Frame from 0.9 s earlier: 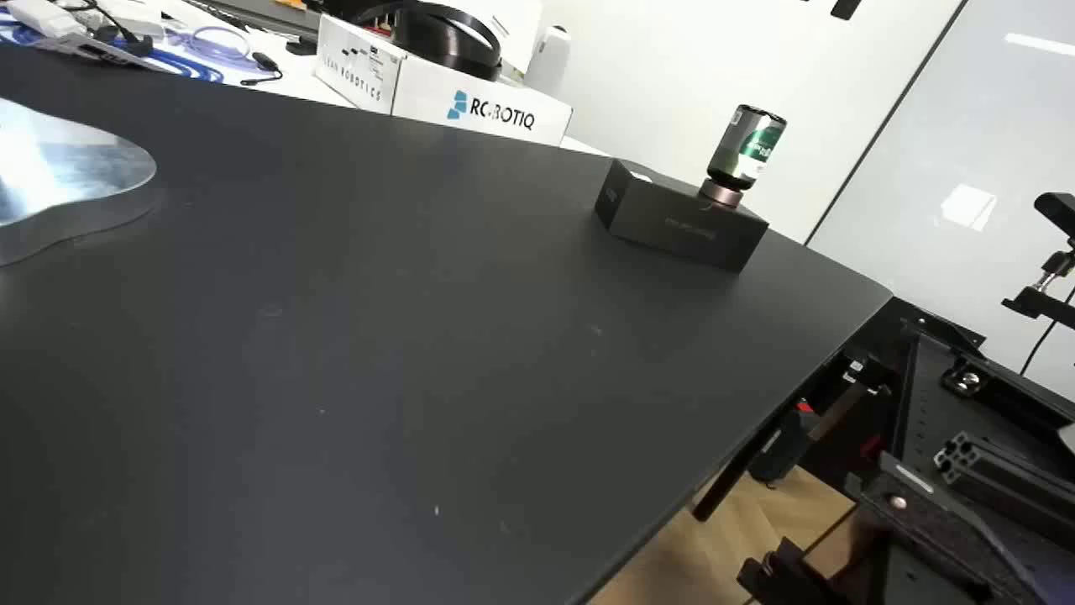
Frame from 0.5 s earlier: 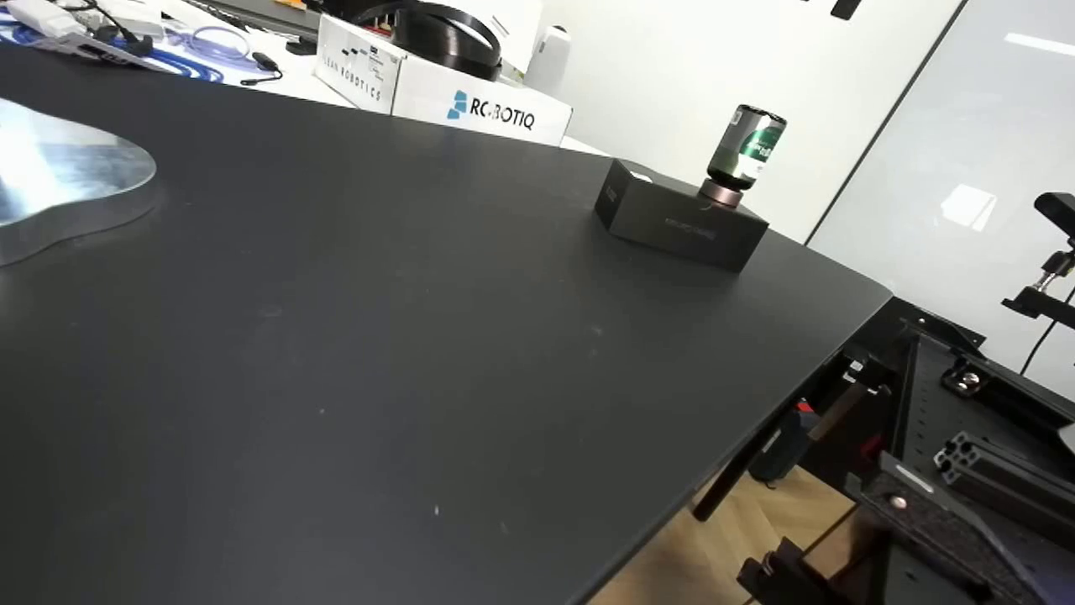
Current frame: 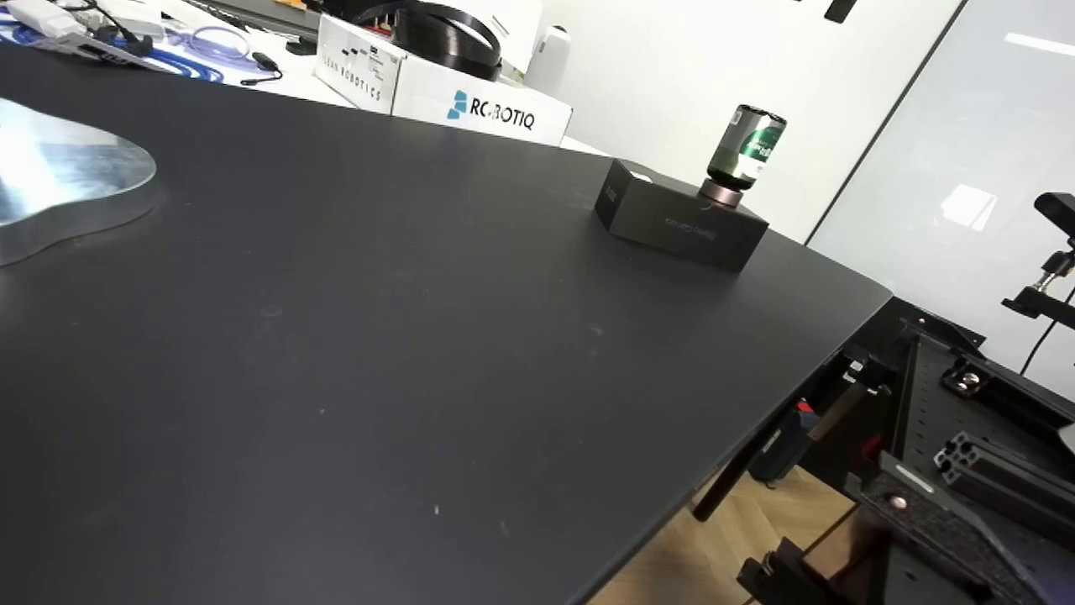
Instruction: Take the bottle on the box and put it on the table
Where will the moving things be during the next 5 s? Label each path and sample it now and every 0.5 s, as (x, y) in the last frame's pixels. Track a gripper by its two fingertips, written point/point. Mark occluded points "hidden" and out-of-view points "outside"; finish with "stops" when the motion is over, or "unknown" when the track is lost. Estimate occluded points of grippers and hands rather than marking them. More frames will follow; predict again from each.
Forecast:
green bottle with copper cap: (741, 155) (741, 155) (741, 155) (741, 155) (741, 155) (741, 155) (741, 155) (739, 121) (720, 61) (696, 12) (681, 6)
gripper: (829, 19)/outside (809, 69)/(765, 47) (803, 101)/(755, 83) (799, 113)/(751, 95) (791, 126)/(742, 108) (785, 143)/(736, 127) (771, 150)/(732, 137) (764, 127)/(729, 114) (754, 55)/(720, 34) outside outside

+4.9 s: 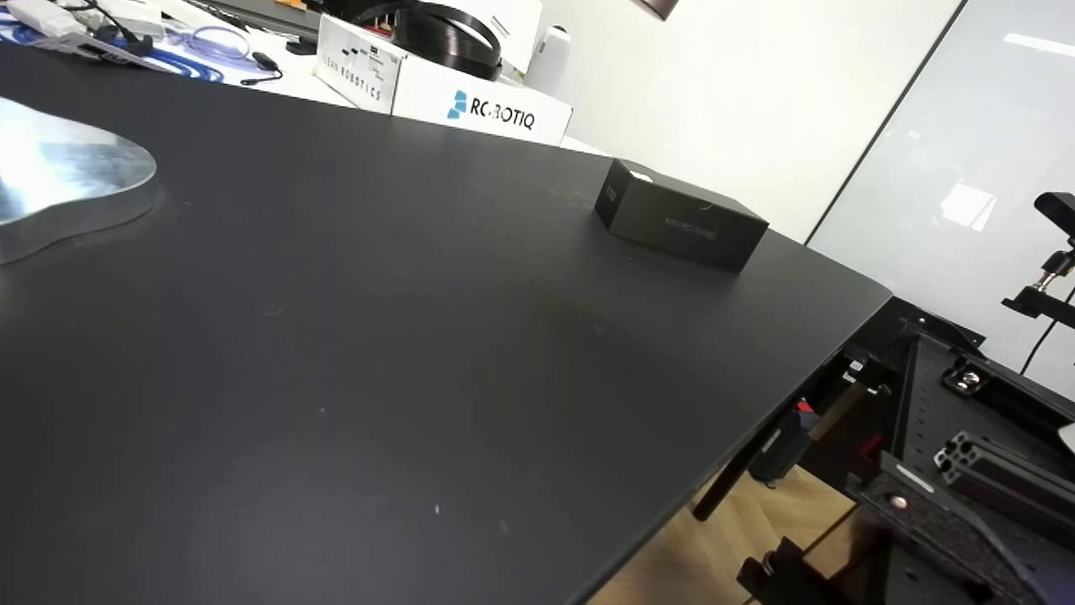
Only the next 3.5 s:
green bottle with copper cap: (685, 0) (670, 22) (637, 87) (607, 159) (602, 214) (596, 217) stops
gripper: outside outside (668, 79)/(657, 65) (629, 143)/(614, 145) (625, 193)/(613, 207) (621, 191)/(608, 207) (632, 131)/(611, 131) unknown

